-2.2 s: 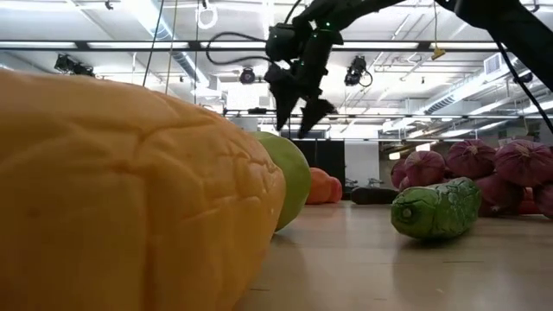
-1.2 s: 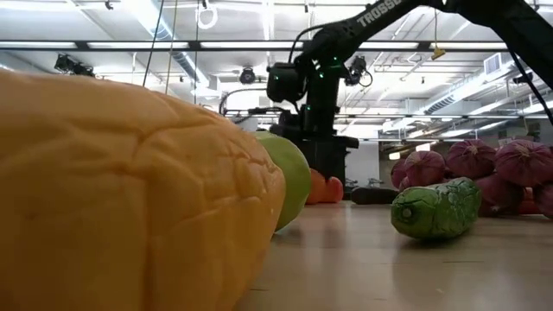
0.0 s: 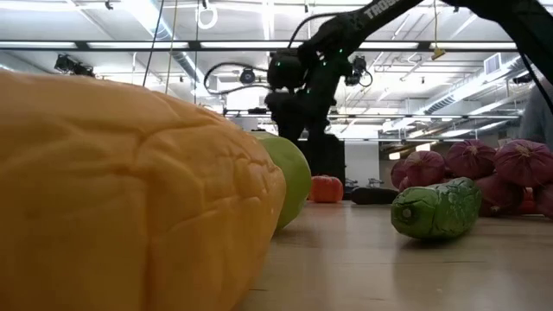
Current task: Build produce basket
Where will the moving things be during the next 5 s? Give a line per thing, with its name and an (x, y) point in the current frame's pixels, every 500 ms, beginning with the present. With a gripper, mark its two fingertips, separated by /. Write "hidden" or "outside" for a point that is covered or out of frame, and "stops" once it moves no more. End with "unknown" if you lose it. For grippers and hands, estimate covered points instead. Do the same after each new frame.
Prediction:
red tomato: (326, 189) (326, 189) (326, 189) (326, 189) (326, 189) (326, 189) (326, 189) (322, 189) hidden (257, 113) (248, 109)
robot's left gripper: outside outside outside outside outside stops
robot's right gripper: (282, 160)/(301, 173) (252, 72)/(269, 97) (224, 100)/(241, 123) (229, 106)/(250, 129) (263, 138)/(288, 154) (299, 158)/(327, 169) (311, 170)/(339, 179) (308, 181)/(337, 190) (297, 177)/(324, 188) (257, 117)/(279, 139) (237, 87)/(257, 109)

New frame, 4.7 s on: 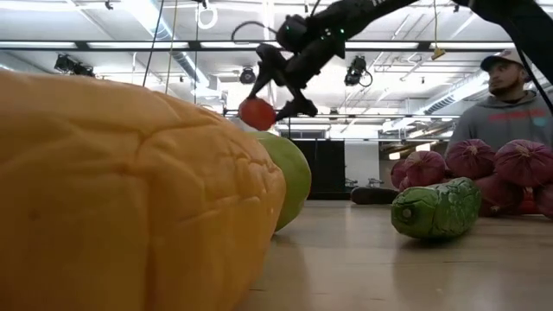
red tomato: (257, 113) (242, 105) (232, 107) hidden hidden hidden hidden hidden hidden hidden hidden
robot's left gripper: (204, 2)/outside (204, 1)/outside (203, 2)/outside (203, 2)/outside (202, 3)/outside (205, 5)/outside (230, 12)/outside (226, 7)/outside (226, 6)/outside (223, 10)/outside (222, 12)/outside
robot's right gripper: (249, 96)/(269, 120) (234, 91)/(255, 111) (222, 95)/(246, 117) (224, 97)/(247, 118) (271, 120)/(295, 137) (329, 118)/(353, 127) (354, 121)/(373, 123) (382, 163)/(394, 164) (370, 184)/(381, 185) (365, 193)/(377, 196) (372, 198)/(377, 198)

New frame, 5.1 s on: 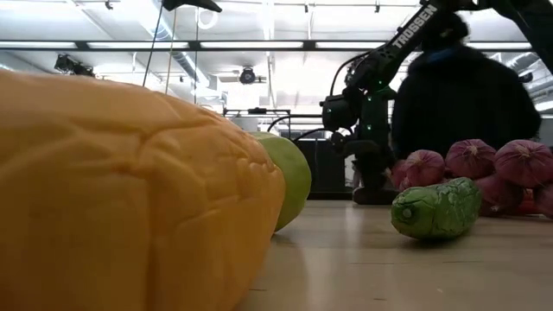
dark purple eggplant: (380, 196) (324, 146) (256, 98) (235, 92) (234, 95) (225, 96) (219, 105) (219, 114) hidden hidden hidden
robot's left gripper: (222, 12)/outside (221, 9)/outside outside outside outside outside outside outside (206, 8)/outside (230, 16)/outside (261, 56)/(252, 17)
robot's right gripper: (373, 198)/(377, 198) (299, 134)/(308, 141) (232, 71)/(240, 84) (238, 81)/(245, 92) (245, 87)/(250, 97) (226, 88)/(228, 100) (222, 89)/(228, 103) (217, 75)/(232, 106) (273, 76)/(291, 98) (338, 52)/(354, 76) outside/(383, 24)

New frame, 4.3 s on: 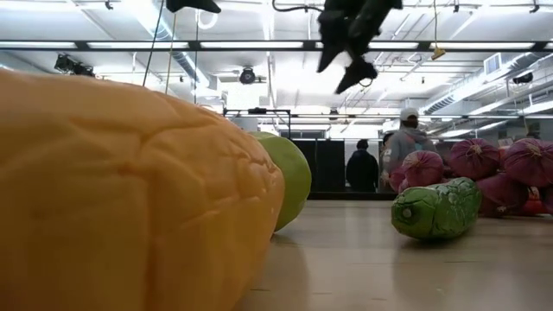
light green pear: (263, 182) (263, 182) (263, 182) (263, 182) (263, 182) (263, 182) (263, 182) hidden hidden (196, 124) (197, 95)
robot's left gripper: (221, 12)/outside (253, 38)/(253, 1) (265, 46)/(229, 9) (265, 89)/(200, 65) (322, 80)/(273, 59) (317, 110)/(262, 100) (298, 151)/(237, 153) (273, 191)/(206, 202) (233, 196)/(188, 204) (207, 162)/(175, 168) (214, 104)/(208, 106)
robot's right gripper: (319, 71)/(337, 91) (352, 14)/(366, 45) outside/(430, 1) outside outside outside outside outside outside outside outside

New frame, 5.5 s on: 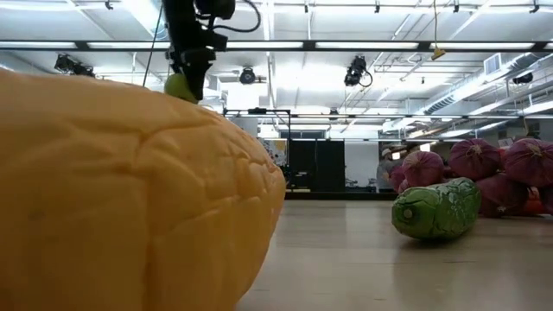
robot's left gripper: (192, 95)/(200, 99) (186, 97)/(196, 101) (185, 101)/(194, 104) (184, 99)/(197, 100) (208, 60)/(223, 31) (214, 13)/outside outside outside outside outside (106, 52)/outside

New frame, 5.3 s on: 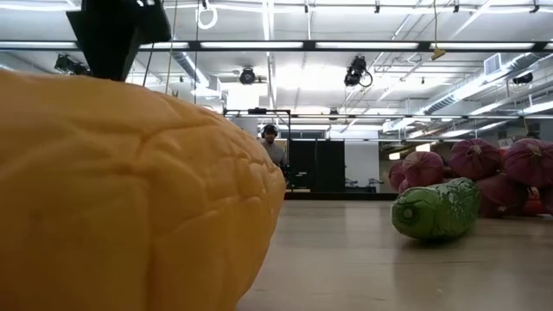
dark green lime: hidden hidden hidden hidden hidden hidden (210, 63) (212, 75) (213, 89) hidden hidden
robot's left gripper: (111, 90)/outside (112, 124)/outside (118, 149)/(5, 86) (114, 191)/outside (98, 221)/outside (86, 209)/(29, 212) (178, 108)/(185, 88) (200, 89)/(218, 81) (202, 101)/(222, 96) (198, 101)/(221, 99) (203, 100)/(226, 95)
robot's right gripper: outside outside outside outside outside outside outside outside outside/(438, 9) outside/(420, 26) outside/(413, 33)

